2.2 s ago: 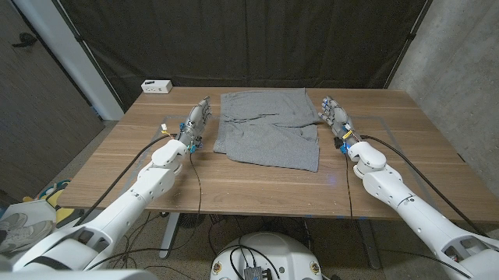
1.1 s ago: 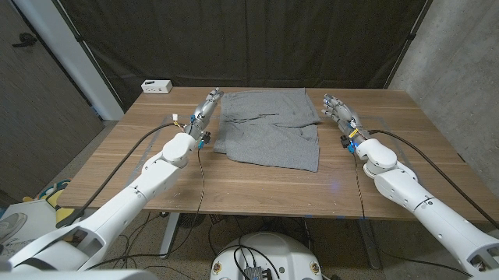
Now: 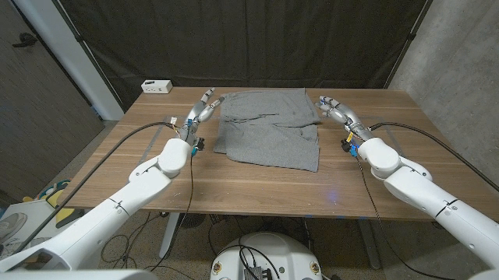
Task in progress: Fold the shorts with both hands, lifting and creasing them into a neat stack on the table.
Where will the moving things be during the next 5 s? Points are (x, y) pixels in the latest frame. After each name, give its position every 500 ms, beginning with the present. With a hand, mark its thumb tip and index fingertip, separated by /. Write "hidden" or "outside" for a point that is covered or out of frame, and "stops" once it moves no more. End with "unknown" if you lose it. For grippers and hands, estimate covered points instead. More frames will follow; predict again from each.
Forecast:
left robot hand: (224, 98)/(214, 88) (225, 103)/(215, 91) (225, 109)/(216, 96) (224, 116)/(216, 102) (220, 123)/(213, 108) (218, 130)/(212, 113) (216, 137)/(212, 117) (215, 142)/(213, 120) (214, 146)/(212, 123) (213, 148)/(213, 126) (213, 150)/(214, 129)
right robot hand: (321, 114)/(317, 103) (316, 111)/(317, 100) (310, 118)/(314, 106) (306, 125)/(311, 111) (302, 133)/(308, 118) (301, 141)/(306, 124) (301, 148)/(307, 129) (303, 154)/(310, 134) (305, 160)/(311, 140) (304, 164)/(307, 146) (304, 169)/(304, 153)

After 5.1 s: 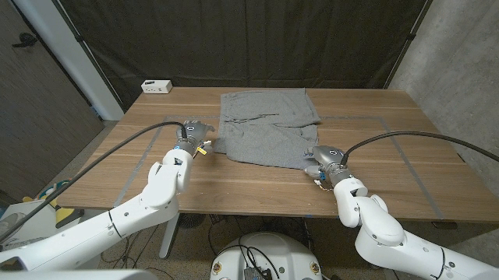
left robot hand: (213, 150)/(214, 130) (215, 150)/(218, 134) (218, 151)/(221, 138) (219, 150)/(222, 141) (219, 150)/(221, 143) (218, 148)/(220, 143) (216, 144)/(218, 140) (212, 141)/(214, 136) (206, 137)/(209, 133) (200, 134)/(203, 129) (195, 129)/(198, 124)
right robot hand: (304, 170)/(303, 154) (305, 170)/(303, 156) (305, 171)/(303, 159) (306, 170)/(303, 160) (308, 167)/(305, 161) (310, 165)/(308, 161) (313, 163)/(312, 158) (315, 157)/(314, 152) (314, 149)/(313, 144) (314, 140)/(311, 136) (311, 130)/(308, 125)

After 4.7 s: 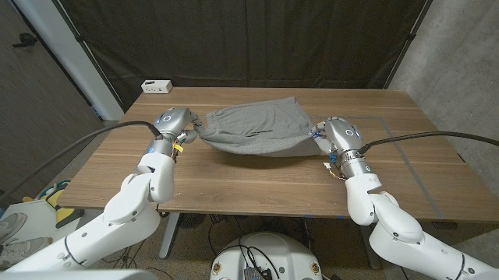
grey shorts: (263, 129) (260, 127) (256, 126) (251, 125) (250, 124) (247, 120) (245, 116) (244, 114) (245, 114) (242, 113) (239, 112)
left robot hand: (198, 132)/(201, 128) (192, 127)/(196, 122) (187, 121)/(190, 116) (181, 117)/(184, 111) (179, 112)/(181, 107) (178, 106)/(180, 101) (177, 100)/(178, 96) (179, 97)/(178, 93) (182, 97)/(180, 93) (179, 98)/(177, 93) (176, 99)/(173, 93)
right robot hand: (313, 137)/(310, 132) (310, 126)/(306, 121) (305, 115)/(302, 110) (300, 107)/(298, 102) (296, 101)/(293, 96) (292, 94)/(290, 90) (289, 87)/(287, 83) (288, 83)/(286, 79) (287, 83)/(284, 79) (283, 83)/(280, 79) (278, 82)/(275, 79)

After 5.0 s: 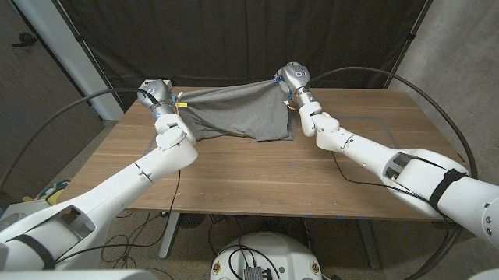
grey shorts: (239, 112) (237, 123) stops
left robot hand: (176, 99)/(173, 93) (174, 102)/(160, 85) (173, 101)/(150, 83) (191, 101)/(164, 94) (196, 99)/(177, 94) (200, 96)/(181, 90) (203, 97)/(185, 91) (206, 104)/(186, 96) (208, 114)/(186, 102) (208, 120)/(187, 107) (203, 126)/(188, 111)
right robot hand: (278, 82)/(275, 79) (275, 85)/(270, 67) (276, 87)/(277, 74) (272, 92)/(275, 81) (270, 94)/(273, 83) (269, 95)/(273, 83) (268, 98)/(271, 86) (264, 104)/(267, 92) (262, 111)/(263, 98) (261, 117)/(261, 104) (261, 123)/(260, 111)

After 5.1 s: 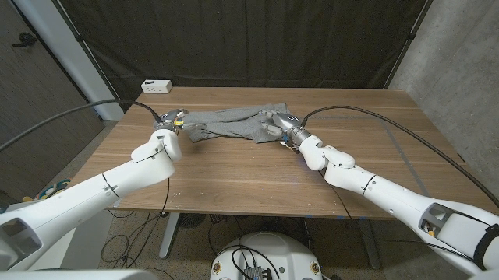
left robot hand: (202, 127)/(188, 112) (197, 131)/(189, 115) (195, 133)/(188, 117) (194, 132)/(185, 119) (193, 130)/(184, 120) (194, 127)/(187, 119) (196, 123)/(191, 116) (199, 120)/(195, 113) (200, 115)/(198, 109) (201, 108)/(200, 102) (202, 100)/(203, 93)
right robot hand: (260, 124)/(260, 112) (260, 129)/(260, 117) (260, 133)/(260, 122) (260, 134)/(260, 124) (260, 136)/(261, 127) stops

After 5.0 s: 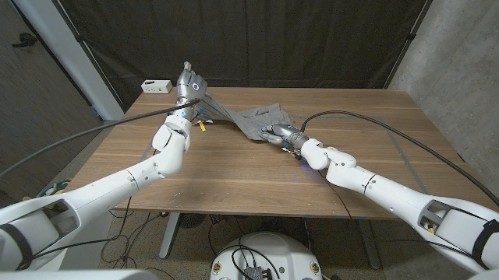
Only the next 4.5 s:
grey shorts: (246, 120) (246, 117) (247, 115) (249, 114) (252, 114) (254, 114) (256, 115) (258, 116) (259, 118) (261, 120)
left robot hand: (202, 100)/(203, 93) (205, 92)/(207, 86) (211, 86)/(214, 79) (220, 82)/(224, 76) (229, 81)/(233, 76) (239, 82)/(243, 77) (247, 83)/(251, 78) (255, 85)/(260, 81) (262, 92)/(267, 88) (269, 98)/(275, 94)

